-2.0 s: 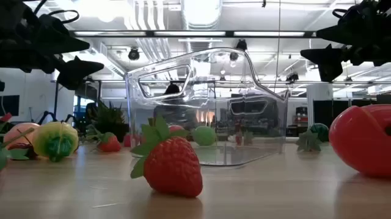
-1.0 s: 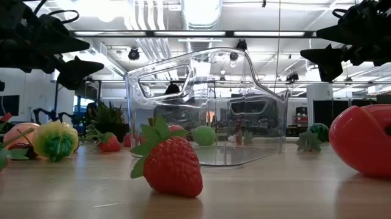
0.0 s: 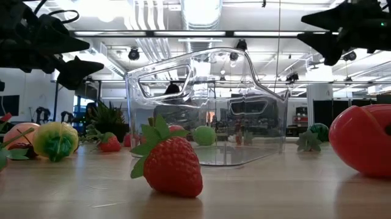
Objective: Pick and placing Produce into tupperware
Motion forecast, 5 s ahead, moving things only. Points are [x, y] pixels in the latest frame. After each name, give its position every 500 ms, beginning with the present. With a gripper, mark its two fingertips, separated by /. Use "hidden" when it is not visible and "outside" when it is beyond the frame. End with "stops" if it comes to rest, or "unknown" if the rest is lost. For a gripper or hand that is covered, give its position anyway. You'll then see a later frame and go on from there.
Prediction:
robot's left gripper: [101, 73]/[90, 57] [103, 68]/[90, 64] [99, 15]/[91, 10] [95, 33]/[89, 9] [104, 53]/[109, 35] [111, 53]/[122, 35] [136, 41]/[144, 22] [126, 66]/[136, 53] [119, 66]/[128, 59] [118, 61]/[128, 60] [121, 71]/[130, 72]
robot's right gripper: [299, 22]/[296, 37] outside/[297, 24] outside [260, 12]/[271, 29] [264, 46]/[278, 52] [278, 57]/[294, 59] [295, 82]/[311, 82] [303, 106]/[322, 103] [312, 119]/[330, 117] [306, 122]/[323, 122] [310, 125]/[332, 125]

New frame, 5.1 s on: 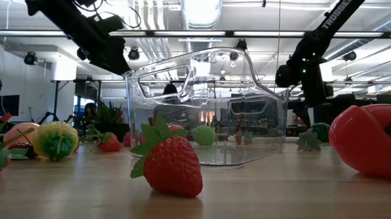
toy watermelon: [321, 133] [323, 133] [325, 133] [311, 123] [283, 91] [244, 85] [210, 127] [188, 128] [212, 130] [222, 131] [224, 131]
robot's left gripper: [121, 72]/[130, 74] [122, 67]/[132, 67] [122, 67]/[132, 67] [122, 67]/[132, 68] [122, 67]/[132, 68] [127, 71]/[133, 68] [128, 72]/[133, 67] [135, 65]/[141, 59] [81, 95]/[79, 88] outside outside
robot's right gripper: [310, 128]/[333, 129] [314, 134]/[337, 135] [316, 135]/[337, 135] [307, 130]/[328, 131] [254, 83]/[273, 94] [240, 65]/[262, 86] [220, 61]/[244, 72] [238, 64]/[268, 75] [247, 82]/[275, 91] [247, 83]/[273, 93] [247, 83]/[272, 93]

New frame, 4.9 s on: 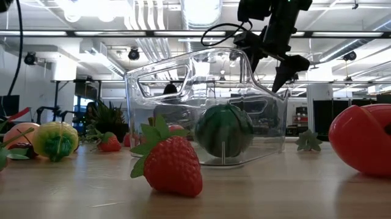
toy orange: hidden hidden hidden hidden hidden hidden [168, 69] [158, 136] [152, 140] stops
robot's left gripper: outside outside outside outside outside [160, 34]/[162, 17] [177, 73]/[189, 44] [160, 28]/outside [110, 25]/outside [103, 44]/[99, 30] [84, 37]/[76, 19]
robot's right gripper: [247, 83]/[272, 93] [244, 81]/[269, 92] [243, 81]/[267, 92] [248, 77]/[271, 89] [269, 5]/[275, 33] outside/[321, 26] outside/[321, 27] outside/[324, 9] [345, 64]/[380, 80] [357, 103]/[342, 100] [306, 118]/[295, 115]

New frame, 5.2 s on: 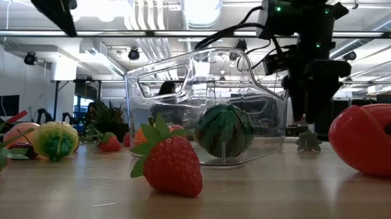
toy strawberry with green leaves: [309, 141] [309, 141] [309, 141] [313, 141] [322, 142] [324, 142] [324, 142] [325, 142] [326, 142] [314, 124] [271, 79]
robot's left gripper: [75, 35]/[63, 15] [56, 45]/[40, 27] [57, 46]/[43, 32] [57, 46]/[43, 32] [56, 47]/[41, 34] [59, 47]/[45, 35] [65, 45]/[54, 35] [65, 45]/[55, 35] [66, 45]/[55, 35] [66, 45]/[55, 35] [69, 44]/[60, 34]
robot's right gripper: [308, 124]/[296, 121] [306, 138]/[295, 134] [310, 150]/[300, 144] [306, 150]/[299, 145] [308, 145]/[305, 143] [332, 128]/[327, 126] [343, 143]/[325, 136] [331, 150]/[317, 141] [332, 152]/[325, 148] [316, 136]/[313, 135] [276, 44]/[274, 50]

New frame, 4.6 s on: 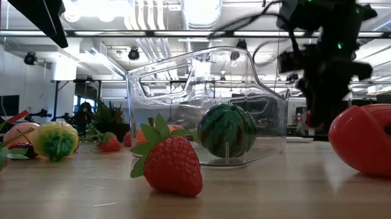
toy watermelon: [226, 131] [220, 131] stops
toy orange: [152, 140] [145, 140] stops
toy strawberry with green leaves: [310, 120] [261, 69] [246, 103] [249, 140] stops
toy peach: [24, 139] [24, 139] [24, 139] [24, 139] [24, 139] [24, 139] [24, 139] [24, 139] [20, 139] [26, 134] [77, 76]
clear plastic bin: [208, 109] [198, 108] [194, 108] stops
robot's left gripper: [66, 45]/[55, 35] [71, 44]/[63, 34] [70, 44]/[62, 34] [58, 69]/[66, 66] [24, 118]/[38, 115] [16, 117]/[41, 112] [22, 122]/[55, 114] [8, 139]/[45, 138] [3, 146]/[38, 149] [19, 142]/[42, 143] [69, 104]/[86, 97]
robot's right gripper: [312, 127]/[309, 126] [264, 39]/[263, 46] [234, 68]/[236, 73] [235, 65]/[255, 73] [238, 62]/[256, 69] [241, 65]/[258, 69] [250, 67]/[266, 71] stops

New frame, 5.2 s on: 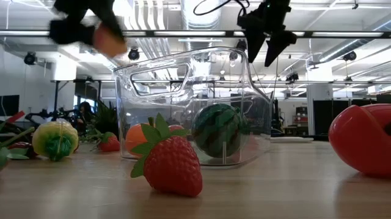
toy peach: [109, 39] [166, 13] [188, 27] [194, 127] [200, 137] stops
robot's left gripper: [115, 52]/[126, 38] [173, 27]/[178, 9] [193, 41]/[198, 25] [193, 65]/[207, 41] [192, 56]/[205, 32] [188, 52]/[201, 29] [177, 47]/[189, 26] [177, 47]/[189, 25] [171, 52]/[183, 28] [152, 55]/[161, 32] [142, 55]/[149, 33]
robot's right gripper: [251, 63]/[266, 66] [275, 42]/[290, 48] [288, 46]/[302, 53] [281, 38]/[295, 51] [281, 38]/[295, 51] [280, 39]/[294, 51] [280, 39]/[294, 51] [280, 39]/[293, 51] [292, 44]/[305, 56] [348, 51]/[351, 76] [379, 60]/[387, 95]

